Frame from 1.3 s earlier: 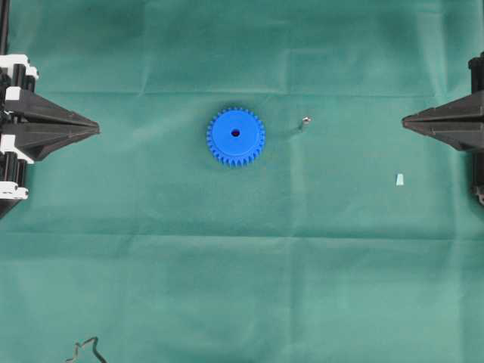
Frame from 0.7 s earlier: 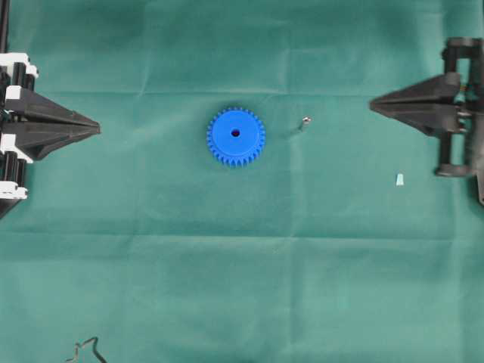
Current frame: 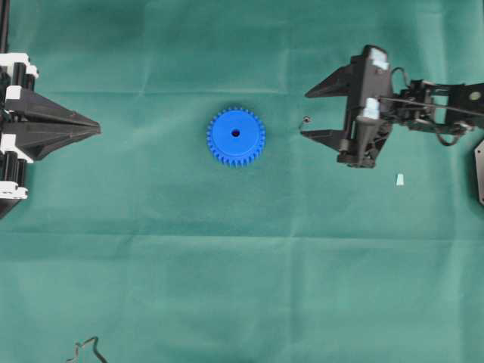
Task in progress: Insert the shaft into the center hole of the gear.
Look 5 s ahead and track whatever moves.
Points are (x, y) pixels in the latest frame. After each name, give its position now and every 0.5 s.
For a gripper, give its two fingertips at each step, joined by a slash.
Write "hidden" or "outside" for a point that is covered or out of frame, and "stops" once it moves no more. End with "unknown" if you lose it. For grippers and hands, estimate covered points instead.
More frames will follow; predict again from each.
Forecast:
small metal shaft: (305, 123) (305, 123) (305, 121) (304, 118) (287, 115) (253, 117) (232, 120) (230, 124) (233, 124) stops
right gripper: (305, 95)/(301, 133) (304, 100)/(298, 134) (302, 108)/(299, 128) (299, 110)/(298, 120) (282, 108)/(282, 118) (247, 110)/(246, 120) (227, 113)/(225, 124) (225, 117)/(224, 128) (227, 117)/(226, 128) stops

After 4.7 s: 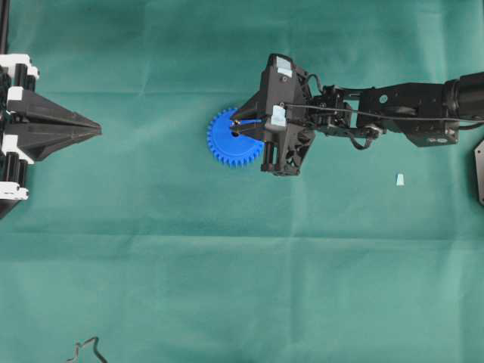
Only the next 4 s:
right gripper: (230, 117)/(229, 128) (228, 114)/(228, 125) (222, 116)/(221, 127) (222, 116)/(221, 127) (227, 116)/(226, 127) (225, 117)/(225, 126) (227, 122)/(226, 132) (229, 120)/(227, 141) (231, 118)/(227, 150)

